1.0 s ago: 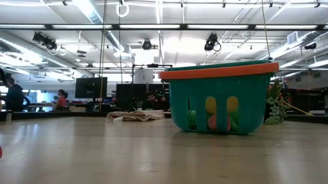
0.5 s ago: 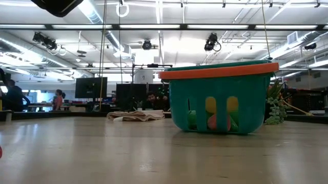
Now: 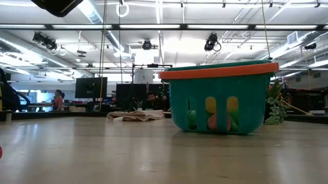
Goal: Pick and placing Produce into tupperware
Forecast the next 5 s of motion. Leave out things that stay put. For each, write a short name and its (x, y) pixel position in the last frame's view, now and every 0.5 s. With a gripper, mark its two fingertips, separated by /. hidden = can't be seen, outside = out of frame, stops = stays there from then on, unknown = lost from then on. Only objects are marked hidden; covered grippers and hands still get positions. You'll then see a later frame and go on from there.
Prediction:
red toy strawberry: (1, 152) (25, 138) (50, 123) (92, 98) (204, 30) (191, 66) (194, 114) stops
robot's left gripper: outside outside outside (76, 59)/(76, 59) (191, 20)/(191, 20) (179, 62)/(179, 61) (181, 64)/(185, 60) outside outside outside outside

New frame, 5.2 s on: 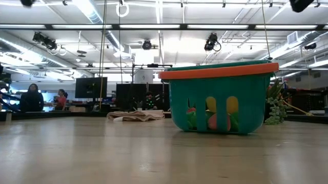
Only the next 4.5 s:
robot's left gripper: outside outside outside (78, 14)/(77, 12) (80, 29)/(78, 26) stops
robot's right gripper: outside outside outside outside (285, 28)/(272, 41) stops

